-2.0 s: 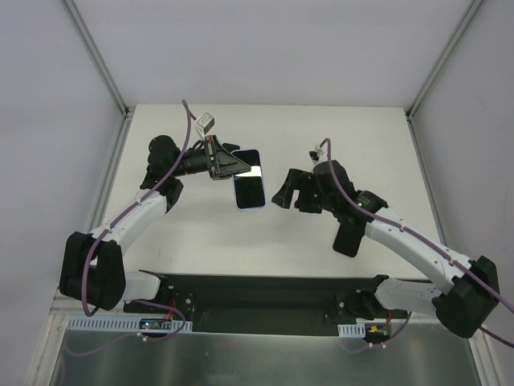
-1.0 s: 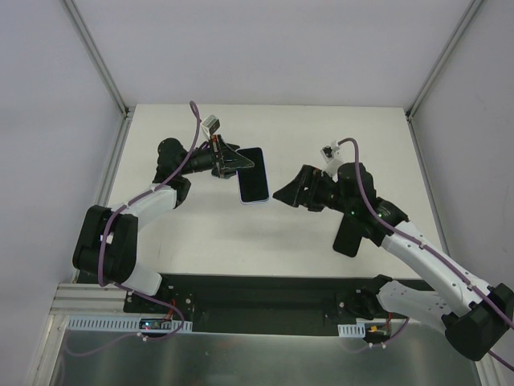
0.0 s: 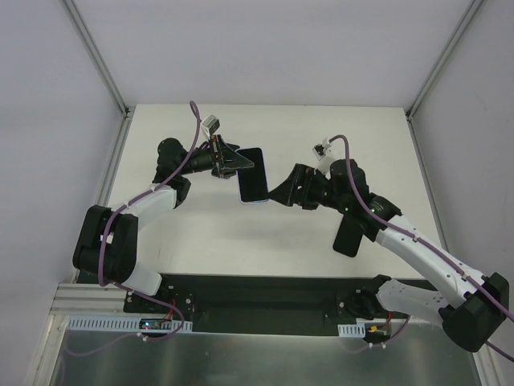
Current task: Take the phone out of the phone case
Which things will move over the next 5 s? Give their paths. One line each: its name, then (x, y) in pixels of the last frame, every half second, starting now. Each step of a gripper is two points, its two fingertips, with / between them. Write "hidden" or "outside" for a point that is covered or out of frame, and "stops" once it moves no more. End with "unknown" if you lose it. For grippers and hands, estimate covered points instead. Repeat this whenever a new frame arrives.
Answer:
blue phone with black screen: (253, 175) (253, 175) (253, 175) (253, 175) (250, 175) (248, 174) (242, 168) (237, 163) (233, 163) (260, 176) (292, 195)
lavender phone case: (253, 176) (253, 176) (253, 176) (253, 176) (250, 176) (248, 175) (242, 169) (237, 164) (233, 164) (262, 176) (295, 194)
robot's left gripper: (254, 165)/(253, 163) (254, 164)/(253, 163) (254, 164)/(253, 163) (254, 164)/(253, 163) (251, 164)/(251, 163) (250, 164)/(250, 163) (247, 158)/(247, 157) (244, 154)/(243, 153) (239, 154)/(238, 153) (246, 167)/(246, 163) (243, 188)/(247, 178)
robot's right gripper: (269, 194)/(286, 197) (274, 193)/(292, 195) (272, 196)/(290, 197) (271, 196)/(289, 197) (267, 196)/(284, 198) (260, 196)/(276, 199) (246, 189)/(254, 197) (242, 178)/(246, 188) (233, 175)/(233, 178) (245, 186)/(246, 187) (299, 206)/(301, 206)

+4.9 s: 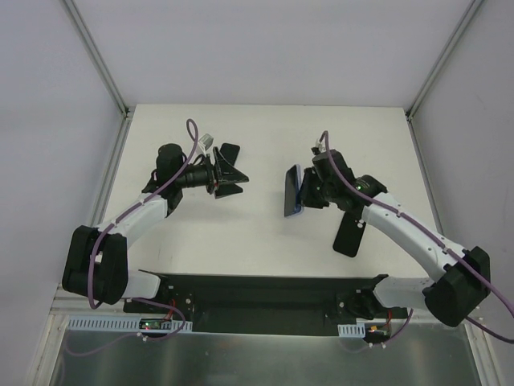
blue phone with black screen: (292, 191) (297, 215) (299, 217) (297, 217) (295, 215) (293, 212) (275, 208) (273, 214) stops
lavender phone case: (295, 191) (300, 215) (301, 217) (299, 217) (298, 215) (296, 212) (277, 208) stops
robot's left gripper: (243, 188)/(248, 178) (242, 191)/(246, 180) (241, 192)/(246, 181) (240, 192)/(245, 181) (240, 195)/(245, 184) (260, 215)/(268, 207) (263, 216)/(273, 218) (260, 215)/(273, 222) (263, 217)/(275, 224) (264, 219)/(275, 226) (270, 219)/(272, 220)
robot's right gripper: (296, 200)/(298, 201) (303, 221)/(305, 221) (303, 225)/(306, 224) (302, 225)/(304, 225) (300, 225)/(306, 225) (296, 222)/(298, 222) (275, 221)/(276, 221) (274, 228)/(275, 228) (273, 228)/(275, 229) (273, 228)/(275, 229) (274, 224)/(276, 225)

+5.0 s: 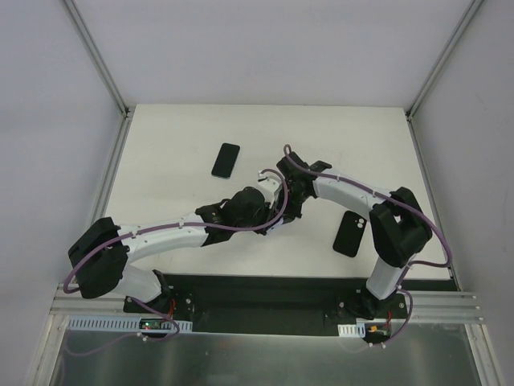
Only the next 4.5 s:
blue phone with black screen: (273, 212) (269, 214) (265, 216) (250, 201) (242, 198) (243, 195) (243, 194) (243, 201) stops
lavender phone case: (278, 211) (291, 219) (297, 219) (321, 201) (343, 185) (352, 191) stops
robot's left gripper: (271, 219)/(272, 220) (263, 217)/(264, 218) (259, 218)/(260, 219) (242, 200)/(244, 201) (234, 201)/(235, 201) (241, 199)/(242, 200) (248, 201)/(250, 203) (242, 219)/(255, 228) (221, 205)/(241, 212) (188, 204)/(210, 205)
robot's right gripper: (274, 224)/(276, 225) (292, 231)/(294, 231) (299, 230)/(301, 230) (315, 209)/(316, 209) (345, 193)/(347, 196) (361, 191)/(378, 209) (366, 200)/(384, 218) (371, 205)/(392, 224) (382, 199)/(408, 218) (379, 214)/(403, 234)

